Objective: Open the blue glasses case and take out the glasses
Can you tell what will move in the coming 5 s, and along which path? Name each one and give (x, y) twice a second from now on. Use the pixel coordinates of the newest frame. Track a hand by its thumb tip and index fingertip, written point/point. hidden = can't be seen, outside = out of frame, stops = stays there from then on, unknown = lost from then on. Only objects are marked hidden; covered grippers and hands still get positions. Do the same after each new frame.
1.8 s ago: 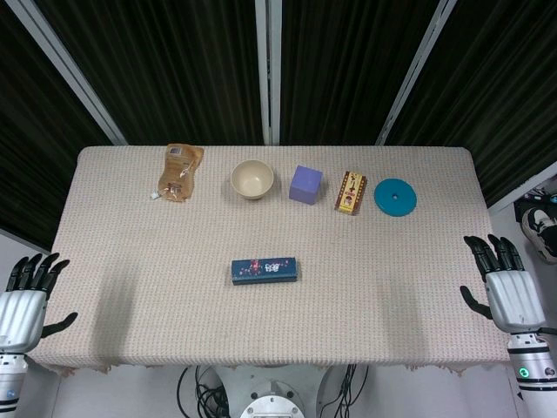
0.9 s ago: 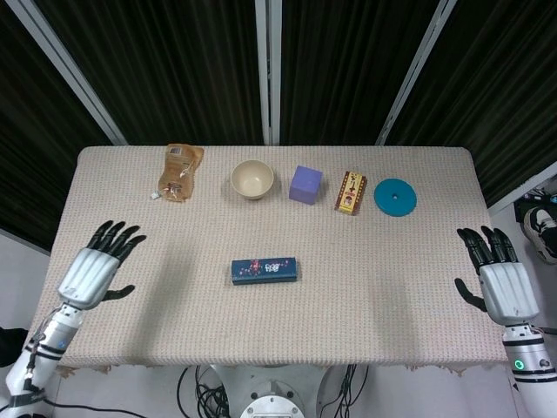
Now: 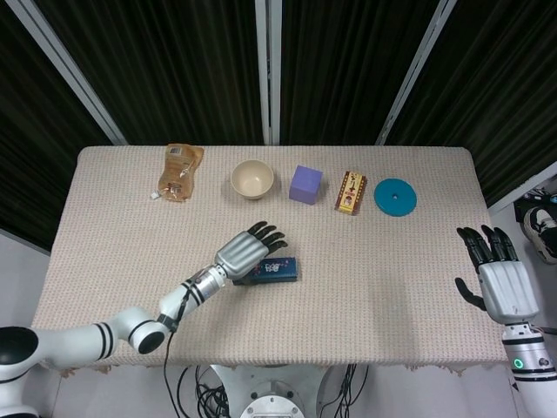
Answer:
blue glasses case: (264, 271) (252, 253) (239, 241) (230, 237) (235, 238) (249, 238) (255, 237) (255, 237) (242, 248) stops
left robot hand: (255, 280)/(286, 245) (254, 259)/(276, 220) (239, 242)/(256, 204) (203, 251)/(217, 217) (193, 280)/(205, 246) (231, 288)/(245, 253) (249, 267)/(264, 233) (245, 254)/(259, 223) (228, 265)/(240, 235) (227, 259)/(243, 233) (228, 258)/(242, 234)
right robot hand: (457, 280)/(458, 229) (458, 281)/(459, 231) (457, 282)/(458, 232) (454, 282)/(454, 232) (456, 284)/(456, 234) (460, 285)/(461, 235) (464, 286)/(467, 235) (466, 286)/(470, 236) (458, 285)/(460, 235) stops

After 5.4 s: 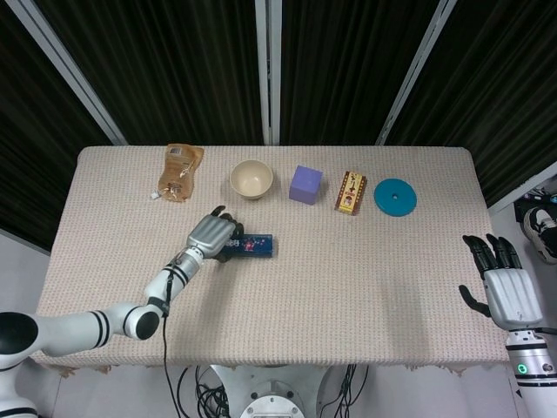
blue glasses case: (241, 246) (232, 240) (226, 229) (227, 225) (227, 222) (232, 231) (235, 245) (227, 259) (227, 259) (237, 264) (251, 273)
thin-framed glasses: hidden hidden hidden (225, 233) (225, 233) (226, 242) (224, 253) (212, 259) (212, 259) (222, 259) (239, 264)
left robot hand: (229, 257)/(241, 236) (217, 250)/(231, 228) (206, 231)/(219, 212) (208, 230)/(218, 212) (223, 247)/(236, 229) (231, 258)/(242, 246) (227, 271)/(238, 263) (200, 270)/(209, 259) (185, 247)/(190, 238) (203, 249)/(208, 238) (226, 265)/(237, 243)

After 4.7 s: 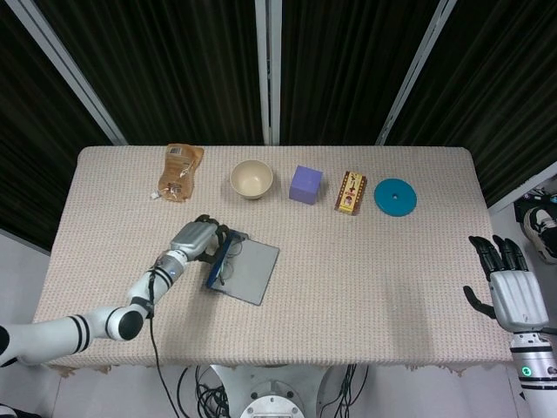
blue glasses case: (243, 267) (256, 277) (262, 280) (262, 280) (259, 282) (235, 279) (231, 269) stops
thin-framed glasses: (229, 259) (245, 266) (252, 269) (252, 269) (249, 269) (238, 264) (237, 254) stops
left robot hand: (218, 253)/(224, 241) (230, 272)/(246, 244) (242, 282)/(257, 252) (238, 289)/(255, 254) (228, 287)/(250, 247) (210, 261)/(228, 220) (221, 250)/(236, 215) (233, 250)/(244, 233) (232, 249)/(240, 234) (231, 249)/(238, 236) (231, 246)/(235, 239)
right robot hand: (465, 287)/(470, 237) (460, 286)/(464, 236) (460, 286)/(463, 235) (458, 285)/(460, 234) (456, 285)/(458, 235) (459, 286)/(461, 235) stops

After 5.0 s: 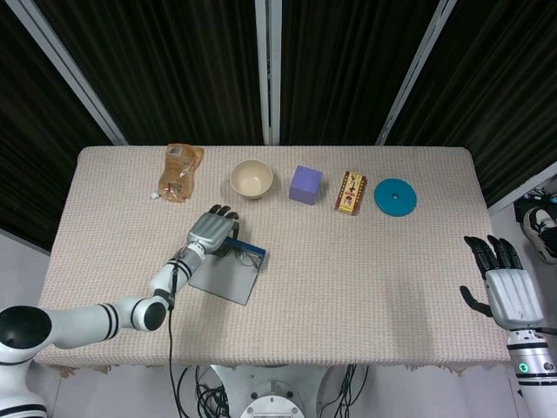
blue glasses case: (228, 268) (236, 259) (243, 241) stops
thin-framed glasses: (235, 253) (244, 245) (249, 229) (245, 243) (241, 265) (240, 269) (240, 269) (240, 269) (240, 269) (240, 269) (233, 266)
left robot hand: (231, 246)/(235, 239) (239, 238)/(245, 228) (241, 224)/(246, 212) (246, 227)/(247, 211) (242, 235)/(247, 202) (238, 253)/(244, 235) (235, 268)/(242, 256) (239, 272)/(245, 261) (239, 272)/(242, 263) (239, 271)/(242, 264) (232, 271)/(234, 263)

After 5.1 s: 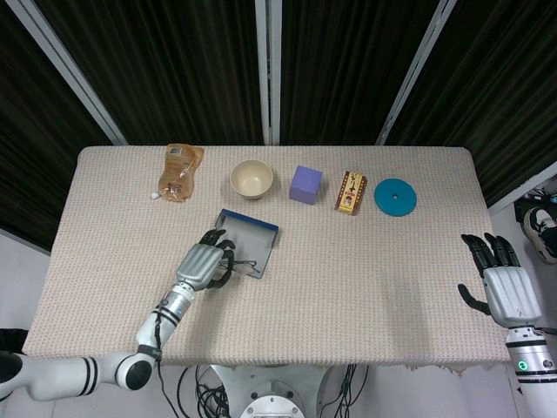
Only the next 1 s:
thin-framed glasses: (231, 266) (220, 286) (216, 293)
left robot hand: (230, 271)/(231, 263) (220, 297)/(228, 264) (183, 277)/(185, 233)

